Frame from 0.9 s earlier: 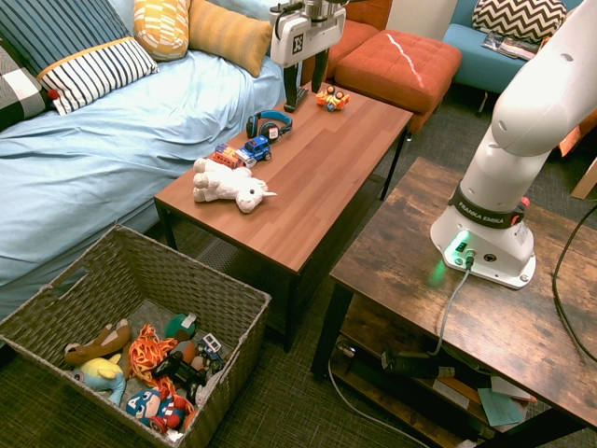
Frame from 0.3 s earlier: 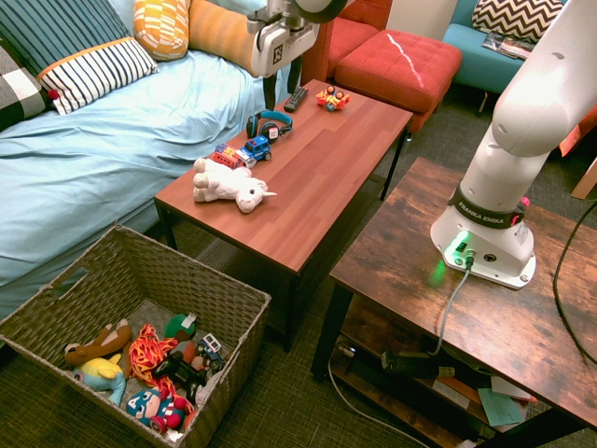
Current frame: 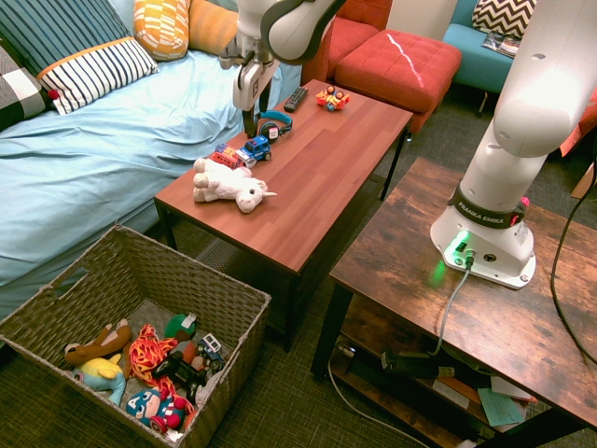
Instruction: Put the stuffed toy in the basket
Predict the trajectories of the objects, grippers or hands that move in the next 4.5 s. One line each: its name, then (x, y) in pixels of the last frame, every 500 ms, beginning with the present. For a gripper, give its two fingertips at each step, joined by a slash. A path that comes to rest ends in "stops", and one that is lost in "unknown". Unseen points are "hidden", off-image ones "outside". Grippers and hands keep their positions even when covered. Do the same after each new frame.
white stuffed unicorn: (230, 185) (230, 185) (230, 185) (230, 185) (232, 184) (231, 183) (197, 182) (146, 242) (164, 295) (160, 305)
robot gripper: (252, 137)/(263, 115) (229, 171)/(238, 150) (229, 192)/(238, 173) (232, 203)/(242, 180) (235, 201)/(243, 182) (236, 197)/(241, 183) (204, 196)/(209, 183) (156, 257)/(163, 242) (172, 306)/(176, 291) (164, 309)/(171, 285)

